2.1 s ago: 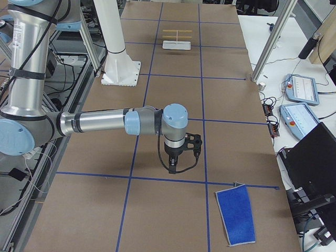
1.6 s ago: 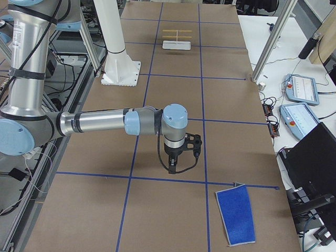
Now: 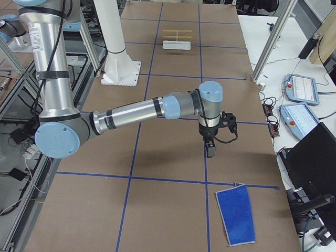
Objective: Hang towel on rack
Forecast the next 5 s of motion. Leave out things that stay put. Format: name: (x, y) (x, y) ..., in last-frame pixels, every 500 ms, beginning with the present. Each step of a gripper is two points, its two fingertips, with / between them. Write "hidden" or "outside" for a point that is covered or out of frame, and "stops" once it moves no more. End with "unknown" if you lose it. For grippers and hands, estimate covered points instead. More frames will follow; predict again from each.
blue towel: (236, 215) (236, 215) (236, 215) (236, 215) (237, 215) (238, 213) (239, 190) (241, 167) (241, 144) (232, 119) (223, 97)
robot's left gripper: outside outside outside outside outside outside outside outside outside outside (209, 4)/(205, 5)
robot's right gripper: (206, 141)/(209, 157) (226, 165)/(234, 179) (230, 178)/(238, 191) (232, 185)/(240, 198) (235, 191)/(238, 196) (240, 193)/(240, 193) (246, 183)/(246, 183) (247, 165)/(247, 165) (244, 130)/(244, 130) (232, 98)/(232, 98) (225, 82)/(225, 82)

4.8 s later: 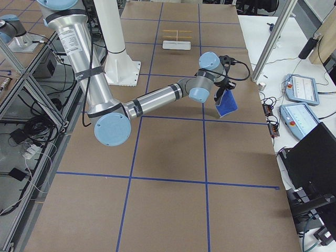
blue towel: (226, 103) (216, 86) (206, 73) (196, 66) (190, 61) (187, 58) (187, 57) (187, 57) (188, 57) (188, 57) (190, 57)
robot's left gripper: outside (206, 11)/(205, 10) (204, 20)/(207, 18) (199, 32)/(205, 30) (195, 39)/(200, 38) (193, 43)/(198, 42) (189, 49)/(193, 49) stops
robot's right gripper: (227, 88)/(227, 89) (219, 71)/(219, 71) (206, 57)/(206, 57) (195, 52)/(195, 52) (188, 47)/(188, 47) (186, 45)/(186, 45) (186, 44)/(186, 44) stops

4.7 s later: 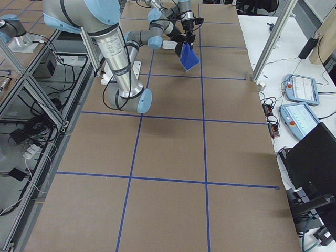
blue towel: (188, 57) (192, 56) (195, 56) (194, 48) (192, 40) (190, 35) (188, 35) (186, 34) stops
robot's left gripper: (191, 51)/(191, 51) (192, 49)/(192, 49) (195, 46)/(195, 46) (195, 39)/(195, 39) (195, 29)/(195, 29) (188, 26)/(188, 26) (185, 25)/(185, 25) (186, 27)/(186, 27) (187, 25)/(185, 26) (192, 15)/(189, 17) outside/(191, 3)
robot's right gripper: (186, 44)/(186, 44) (182, 43)/(189, 43) (190, 47)/(200, 50) (206, 62)/(216, 68) (219, 80)/(227, 90) (222, 87)/(231, 97) (225, 111)/(233, 124) (216, 146)/(225, 162) (207, 161)/(215, 178) (195, 177)/(201, 195) (191, 178)/(195, 198)

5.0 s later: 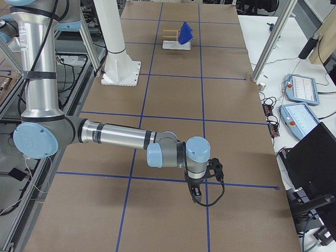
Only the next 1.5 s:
robot's left gripper: outside/(192, 4) outside/(187, 1) outside/(185, 1) outside/(184, 1)
robot's right gripper: (191, 179)/(195, 198) (194, 173)/(197, 192) (195, 170)/(199, 189) (195, 170)/(199, 189)

